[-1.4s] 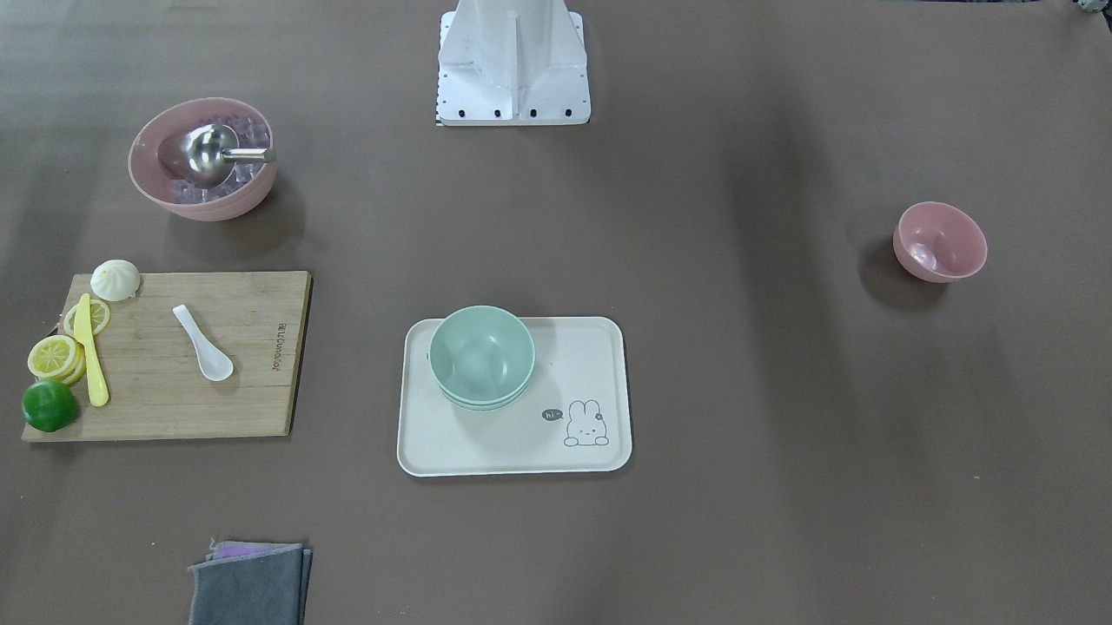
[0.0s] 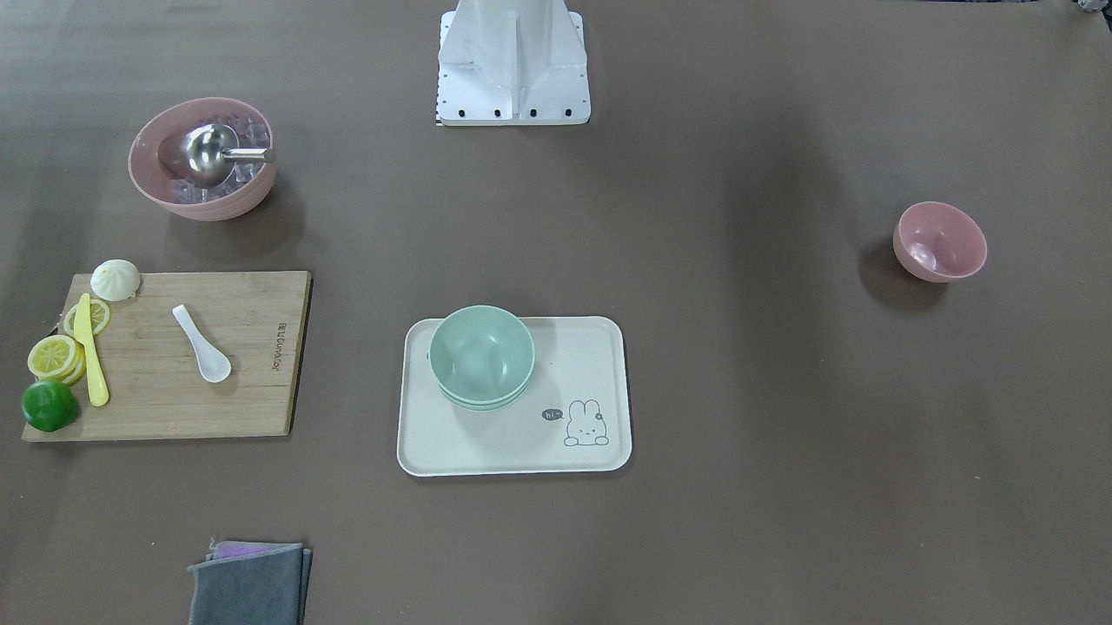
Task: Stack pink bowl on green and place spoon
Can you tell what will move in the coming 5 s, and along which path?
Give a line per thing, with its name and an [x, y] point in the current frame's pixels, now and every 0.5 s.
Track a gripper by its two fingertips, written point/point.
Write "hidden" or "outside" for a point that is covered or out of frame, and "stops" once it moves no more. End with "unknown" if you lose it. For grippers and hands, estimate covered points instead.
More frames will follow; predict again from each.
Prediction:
small pink bowl: [940, 241] [940, 241] [940, 241] [940, 241] [940, 241] [940, 241] [940, 241] [909, 254] [876, 268] [770, 281] [626, 295]
robot's left gripper: outside outside outside [1103, 234]/[1043, 226] [1047, 248]/[994, 240] [1008, 249]/[970, 240] [990, 248]/[969, 243] [973, 248]/[971, 247] [930, 265]/[929, 264] [831, 285]/[829, 285] [648, 269]/[646, 269]

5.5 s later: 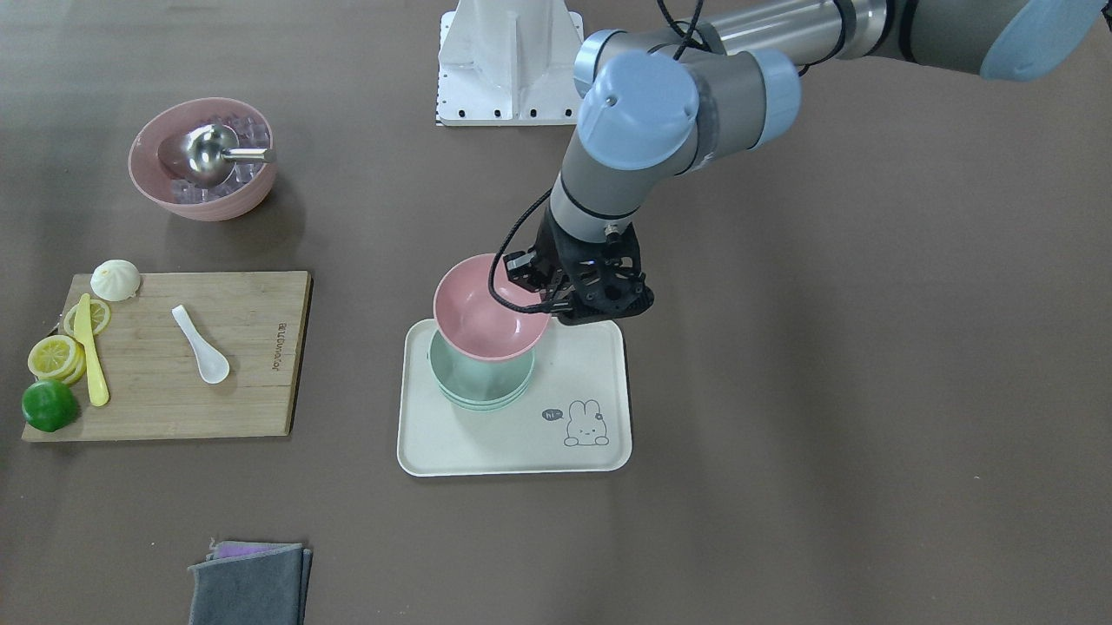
small pink bowl: [492, 307] [484, 332] [478, 351] stops
robot's left gripper: [547, 296]/[545, 296] [534, 341]/[531, 341] [528, 337]/[526, 337] [526, 335]/[524, 336] [529, 341]/[526, 341] [531, 342]/[528, 342] [564, 346]/[519, 346] [707, 344]/[645, 339] [951, 333]/[892, 314] outside/[1094, 262] outside
robot's right gripper: outside outside outside outside outside outside outside outside [102, 294]/[26, 300] [187, 301]/[114, 326] [211, 313]/[152, 345]

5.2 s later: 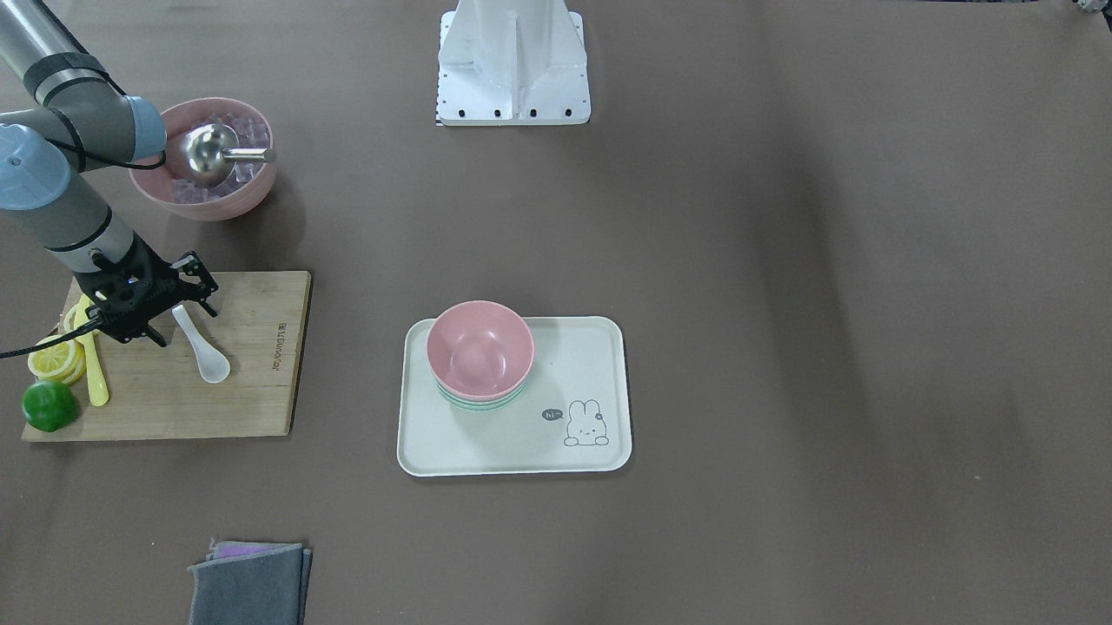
white soup spoon: [205, 347] [210, 346] [205, 348] [208, 351] [263, 350] [320, 348] [402, 337] [425, 340] [445, 344] [464, 347] [470, 343]
robot's right gripper: [213, 316]/[161, 346] [209, 322]/[183, 337] [199, 327]/[183, 337] [195, 326]/[183, 333] [245, 324]/[231, 329] [320, 318]/[306, 322] [402, 304]/[388, 306] [473, 308]/[459, 309] [473, 314]/[459, 314] [472, 321]/[449, 322] [486, 326]/[416, 327]

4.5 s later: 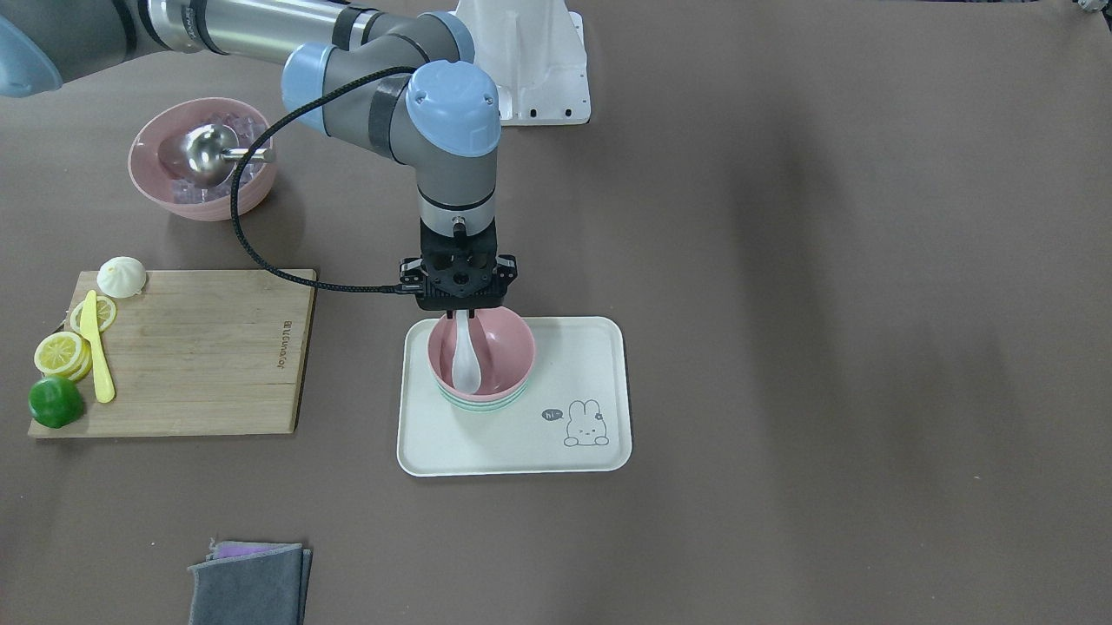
robot's right gripper: [470, 321]/[452, 321] [485, 325]/[420, 326] [392, 369]/[315, 368] [159, 407]/[78, 407] outside outside outside outside stops

